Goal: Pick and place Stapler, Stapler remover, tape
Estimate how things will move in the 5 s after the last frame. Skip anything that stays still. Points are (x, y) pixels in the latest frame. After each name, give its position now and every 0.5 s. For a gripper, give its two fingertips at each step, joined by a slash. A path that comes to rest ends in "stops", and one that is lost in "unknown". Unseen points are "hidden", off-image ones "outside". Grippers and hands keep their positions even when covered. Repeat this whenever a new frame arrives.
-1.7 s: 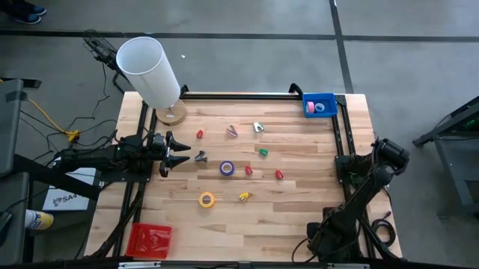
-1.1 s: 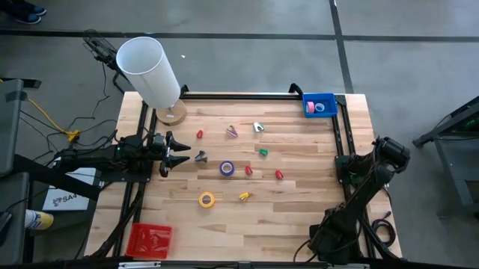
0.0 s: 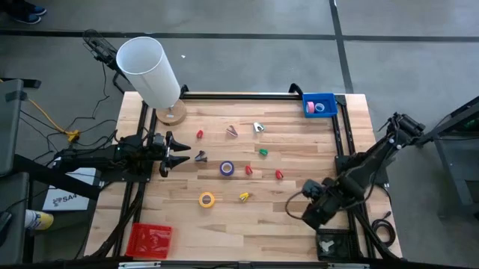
robot's right gripper: (308, 211)/(312, 204) (291, 183)/(297, 178) (281, 153)/(292, 146) (274, 130)/(284, 124) (260, 126)/(269, 120) (251, 126)/(263, 117) (250, 129)/(263, 120) (253, 131)/(265, 124) (254, 132)/(264, 126) (256, 131)/(263, 127) (259, 130)/(262, 128)

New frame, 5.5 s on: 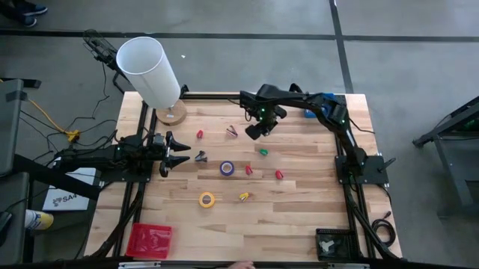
robot's right gripper: (267, 135)/(269, 133) (285, 144)/(287, 141) (318, 174)/(320, 171) (331, 207)/(334, 204) (348, 241)/(348, 236) (352, 244)/(351, 239) (347, 248)/(346, 243) (352, 252)/(351, 243) (354, 255)/(352, 242) (350, 254)/(349, 241) (332, 237)/(331, 225)

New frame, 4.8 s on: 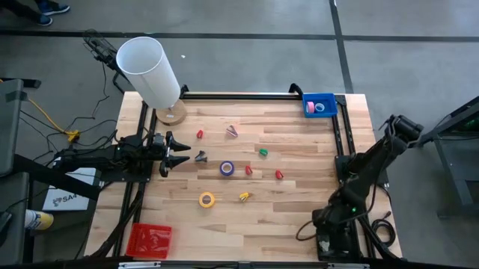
robot's right gripper: (339, 245)/(338, 233) (317, 224)/(316, 212) (297, 198)/(296, 186) (281, 173)/(287, 164) (277, 170)/(285, 163) (276, 176)/(285, 171) (275, 178)/(284, 173) (276, 181)/(284, 175) stops

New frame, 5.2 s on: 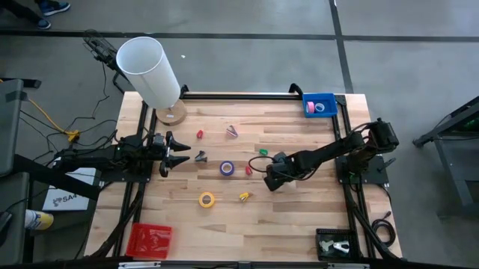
small green staple remover: (263, 152) (263, 152) (254, 134) (250, 128) stops
robot's right gripper: (276, 181)/(283, 177) (279, 181)/(282, 179) (281, 181)/(281, 181) (277, 177)/(278, 176) (261, 157)/(268, 152) (255, 151)/(262, 145) (254, 149)/(262, 142) (257, 150)/(261, 146) (258, 152)/(258, 151) (258, 157)/(258, 157) (262, 149)/(261, 146)

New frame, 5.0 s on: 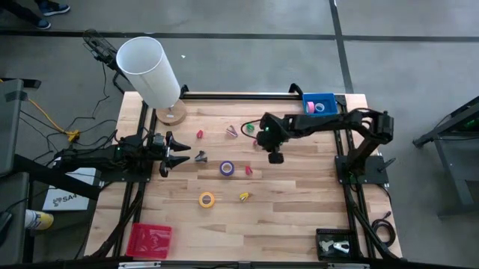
red mini stapler: (257, 143) (257, 143) hidden hidden hidden hidden hidden hidden (225, 151) (219, 146) (216, 142)
robot's left gripper: (191, 149)/(190, 158) (191, 149)/(190, 158) (191, 149)/(190, 158) (191, 149)/(190, 158) (191, 149)/(190, 158) (191, 149)/(190, 158) (191, 149)/(190, 158) (191, 149)/(190, 158) (189, 139)/(189, 147) stops
robot's right gripper: (262, 149)/(261, 146) (263, 144)/(257, 133) (260, 145)/(253, 137) (260, 143)/(254, 137) (259, 143)/(255, 139) (258, 144)/(257, 142) (255, 146)/(255, 144) (233, 150)/(233, 149) (222, 152)/(222, 151) (215, 145)/(215, 143) (213, 144)/(213, 143)

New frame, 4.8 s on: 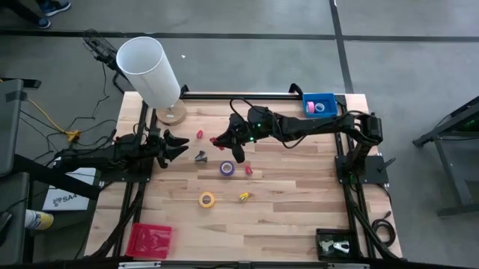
red mini stapler: (217, 143) (213, 140) (212, 136) (211, 134) (211, 134) (211, 134) (211, 134) (211, 134) (211, 134) (211, 132) (208, 134)
robot's left gripper: (189, 141)/(188, 148) (186, 137)/(185, 145) (189, 132)/(187, 143) (206, 129)/(206, 140) (216, 127)/(217, 139) (217, 131)/(217, 138) (216, 130)/(217, 137) (217, 133)/(217, 135) (217, 134)/(217, 135) (217, 132)/(217, 133) (214, 135)/(214, 136)
robot's right gripper: (214, 144)/(214, 143) (210, 139)/(211, 138) (209, 134)/(209, 133) (208, 133)/(209, 131) (209, 132)/(209, 131) (209, 133)/(209, 132) (209, 133)/(209, 132) (209, 134)/(209, 133) (209, 136)/(209, 133) (211, 132)/(211, 128) (229, 120)/(230, 116)

